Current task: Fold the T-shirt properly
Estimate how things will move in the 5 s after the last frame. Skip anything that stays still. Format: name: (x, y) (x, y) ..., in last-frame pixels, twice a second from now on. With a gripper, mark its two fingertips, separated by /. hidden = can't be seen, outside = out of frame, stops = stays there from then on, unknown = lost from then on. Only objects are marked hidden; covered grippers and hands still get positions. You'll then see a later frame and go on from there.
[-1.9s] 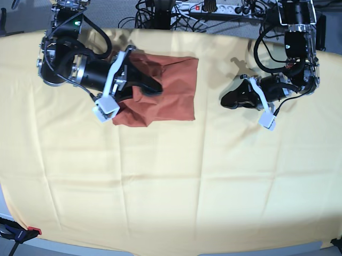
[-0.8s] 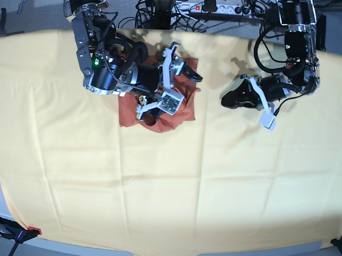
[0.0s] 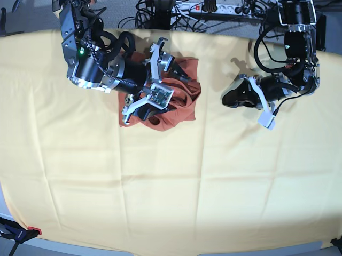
robot's left gripper: (225, 103)/(225, 103) (225, 104)/(225, 104) (225, 104)/(225, 104) (225, 104)/(225, 104) (224, 104)/(224, 104) (224, 104)/(224, 104) (225, 104)/(224, 104) (222, 117)/(221, 117) (187, 115)/(181, 94) (174, 111)/(170, 88) (173, 104)/(170, 81)
robot's right gripper: (192, 81)/(179, 108) (162, 103)/(148, 124) (160, 67)/(148, 90) (166, 58)/(155, 82) (167, 64)/(159, 80) (192, 65)/(191, 68) (217, 42)/(208, 71) (156, 90)/(137, 111) (116, 90)/(95, 104) stops

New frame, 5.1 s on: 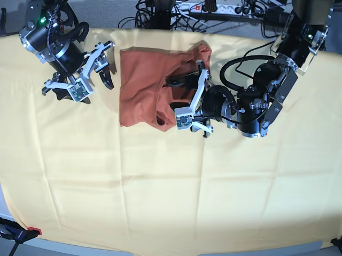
rust-red T-shirt: (162, 87) (162, 87) (165, 90) (169, 90) (176, 96) (176, 97) (176, 97) (176, 97) (176, 96) (174, 101) (176, 113)
robot's left gripper: (173, 104)/(170, 81) (173, 97)/(173, 96) (197, 134)/(196, 133) (214, 132)/(213, 131) (234, 159)/(222, 147) (197, 122)/(197, 122) (189, 78)/(189, 78) (179, 53)/(179, 53) (178, 51)/(178, 51) (186, 71)/(186, 71) (200, 119)/(200, 119)
robot's right gripper: (115, 90)/(94, 104) (115, 90)/(94, 104) (115, 90)/(94, 104) (116, 90)/(95, 104) (120, 89)/(99, 103) (118, 101)/(108, 108) (136, 125)/(135, 126) (155, 141)/(154, 142) (150, 130)/(149, 131) (147, 117)/(146, 118) (147, 94)/(146, 94)

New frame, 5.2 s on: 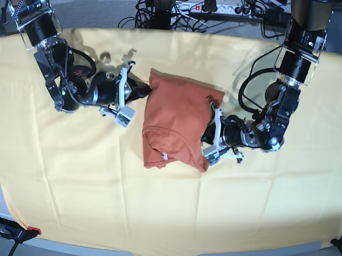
rust-red T-shirt: (179, 118) (178, 116) (178, 116) (179, 110) (179, 107) (179, 107) (180, 107) stops
robot's left gripper: (200, 135)/(200, 135) (197, 110)/(197, 110) (213, 104)/(213, 104) (201, 80)/(201, 80) (217, 95)/(217, 95) (207, 106)/(207, 106) (172, 96)/(172, 96) (174, 80)/(174, 80) (176, 78)/(176, 78) (196, 85)/(196, 85) (216, 117)/(216, 117)
robot's right gripper: (149, 84)/(148, 84) (137, 101)/(136, 102) (149, 83)/(148, 84) (154, 74)/(153, 75) (143, 84)/(143, 84) (144, 132)/(144, 133) (154, 134)/(153, 135) (167, 140)/(167, 140) (167, 144)/(166, 145) (148, 166)/(148, 167) (150, 164)/(150, 164)

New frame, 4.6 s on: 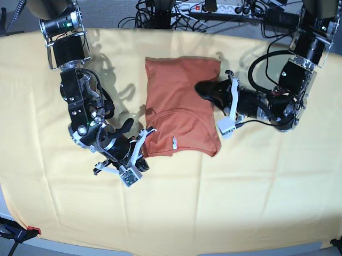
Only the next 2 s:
robot's left gripper: (198, 89)/(198, 88) (223, 123)/(223, 123) (237, 98)/(236, 98) (245, 29)/(245, 29) outside
robot's right gripper: (150, 171)/(149, 171) (143, 155)/(143, 155) (113, 101)/(113, 101) (96, 27)/(95, 28) outside

